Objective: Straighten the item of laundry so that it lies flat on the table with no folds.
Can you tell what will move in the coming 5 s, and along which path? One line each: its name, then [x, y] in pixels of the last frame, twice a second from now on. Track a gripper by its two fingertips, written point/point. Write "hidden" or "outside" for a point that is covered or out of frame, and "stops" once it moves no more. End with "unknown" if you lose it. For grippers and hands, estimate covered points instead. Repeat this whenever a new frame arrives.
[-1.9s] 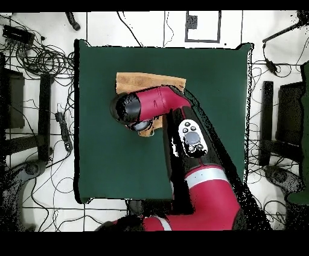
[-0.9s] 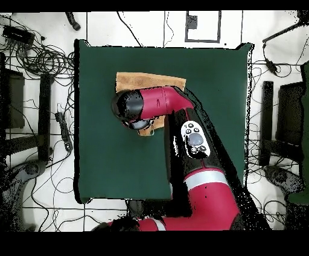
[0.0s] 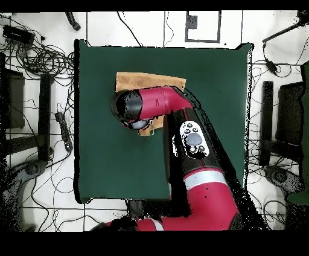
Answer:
gripper: [137, 119]/[137, 119] [134, 120]/[134, 120] [133, 121]/[133, 121] [132, 121]/[132, 121] [131, 121]/[131, 121] [129, 121]/[129, 121] [125, 121]/[125, 121] stops

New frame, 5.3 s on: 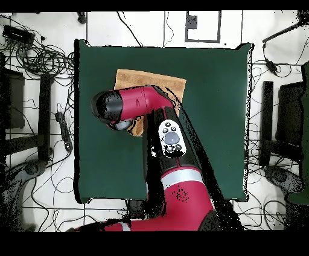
gripper: [124, 119]/[124, 119] [123, 116]/[123, 116] [124, 118]/[124, 118] [127, 121]/[127, 121] [125, 124]/[125, 124] [124, 120]/[124, 120] [122, 119]/[122, 119] [117, 120]/[117, 120] [115, 122]/[115, 122] [118, 121]/[121, 120] [117, 120]/[126, 118]

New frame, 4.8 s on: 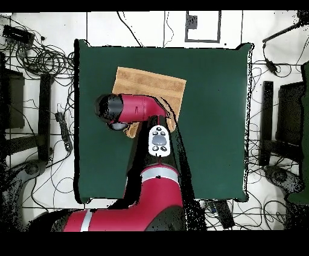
gripper: [117, 121]/[126, 119] [119, 120]/[128, 118] [115, 118]/[124, 117] [102, 117]/[113, 117] [86, 118]/[97, 120] [101, 115]/[112, 116] [126, 110]/[137, 111] [141, 107]/[151, 108] [147, 104]/[158, 104] [157, 99]/[167, 98] [158, 94]/[169, 93]

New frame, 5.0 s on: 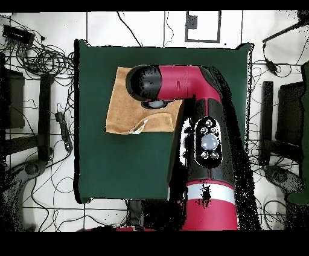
gripper: [158, 94]/[169, 93] [155, 84]/[166, 83] [155, 71]/[166, 70] [151, 71]/[162, 70] [148, 73]/[159, 71] [148, 73]/[158, 72] [147, 77]/[158, 75] [146, 82]/[156, 81] [144, 87]/[154, 86] [141, 88]/[151, 87] [141, 88]/[151, 87]

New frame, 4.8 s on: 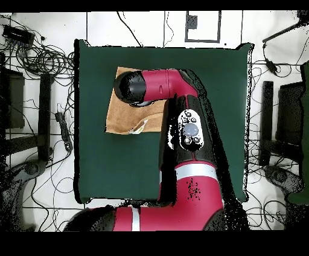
gripper: [141, 88]/[151, 87] [141, 88]/[151, 86] [141, 88]/[151, 86] [140, 88]/[150, 85] [139, 86]/[149, 84] [139, 92]/[148, 90] [139, 100]/[149, 98] [141, 101]/[152, 98] [142, 100]/[152, 98] [143, 97]/[153, 95] [144, 103]/[153, 101]

